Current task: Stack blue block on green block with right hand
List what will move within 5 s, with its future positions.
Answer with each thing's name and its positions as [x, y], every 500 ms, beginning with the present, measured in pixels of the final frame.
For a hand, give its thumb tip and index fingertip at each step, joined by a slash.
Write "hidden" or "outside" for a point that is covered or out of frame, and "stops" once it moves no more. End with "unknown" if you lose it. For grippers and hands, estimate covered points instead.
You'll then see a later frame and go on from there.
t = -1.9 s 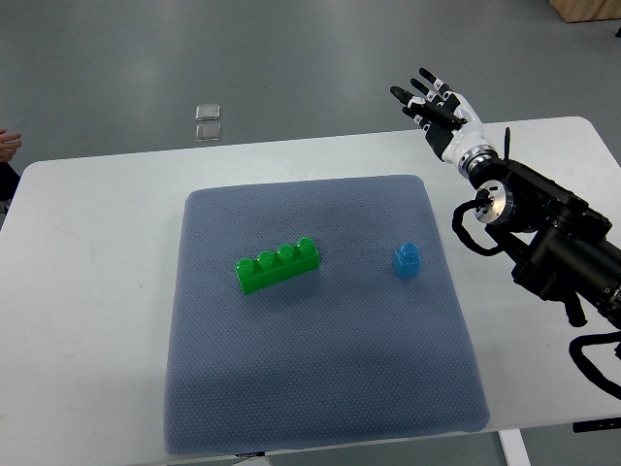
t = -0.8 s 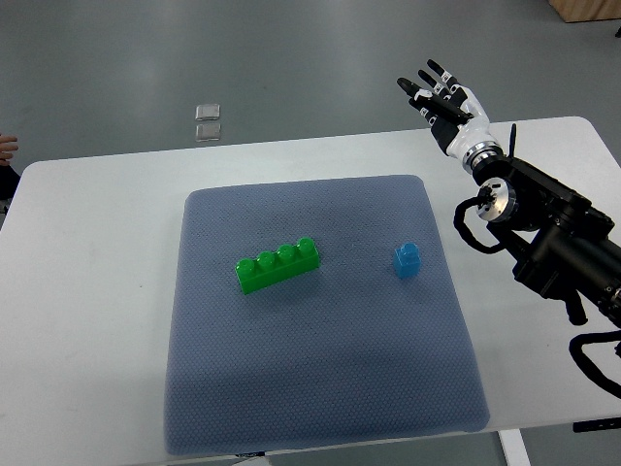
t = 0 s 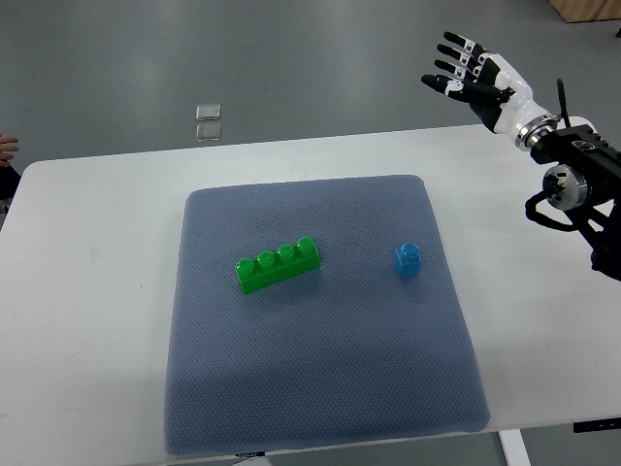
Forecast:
right robot hand: [422, 79]/[436, 78] [405, 133]/[405, 97] [407, 201]/[378, 158] [411, 259]/[357, 211] [415, 272]/[361, 226] [415, 272]/[365, 226] [409, 275]/[364, 227] [412, 275]/[368, 227] [411, 274]/[367, 227] [407, 272]/[365, 231] [406, 269]/[371, 240]

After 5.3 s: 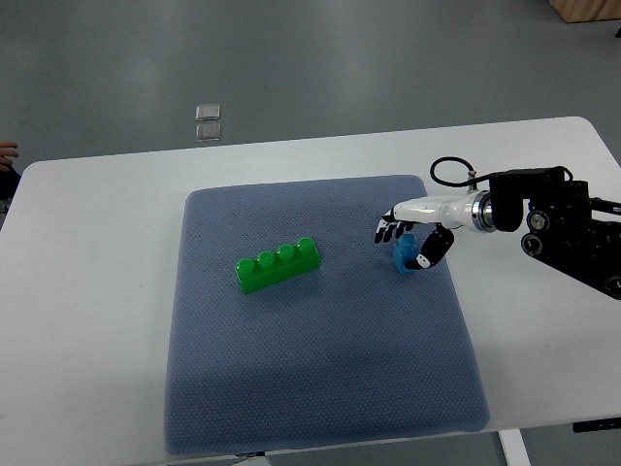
blue block: [406, 253] [404, 251] [403, 249] [402, 247] [378, 230] [336, 212] [297, 230] [286, 238] [285, 243] [279, 249] [276, 251]
right robot hand: [406, 265]/[376, 242] [404, 262]/[379, 246] [402, 260]/[384, 250] [401, 257]/[389, 251] [376, 242]/[365, 236] [335, 226]/[322, 219] [297, 242]/[282, 236] [286, 249]/[272, 244] [284, 254]/[270, 250] [279, 260]/[264, 256] [276, 262]/[262, 258]

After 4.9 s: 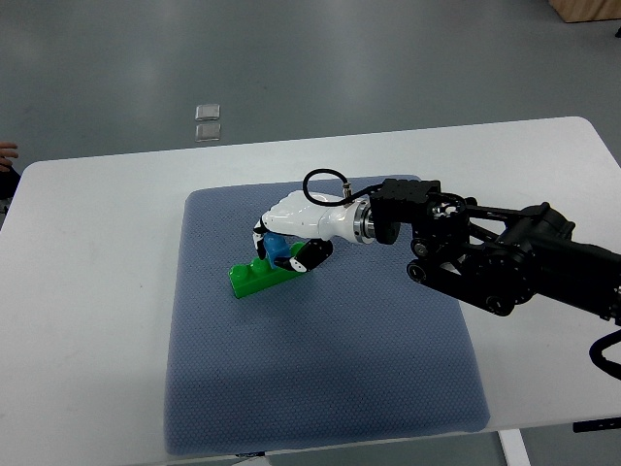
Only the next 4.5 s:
right robot hand: [276, 261]/[262, 257] [276, 266]/[262, 262] [277, 268]/[264, 264] [274, 272]/[261, 268] [282, 277]/[262, 269] [287, 279]/[261, 265] [291, 256]/[250, 226] [300, 218]/[251, 170] [327, 126]/[311, 65] [359, 87]/[389, 68]
human hand on the left: [1, 142]/[17, 146] [1, 142]/[17, 146] [1, 142]/[17, 146] [1, 142]/[17, 146] [1, 142]/[17, 146] [1, 141]/[17, 145] [1, 141]/[16, 145] [1, 141]/[16, 144] [5, 139]/[22, 143] [12, 138]/[32, 142]

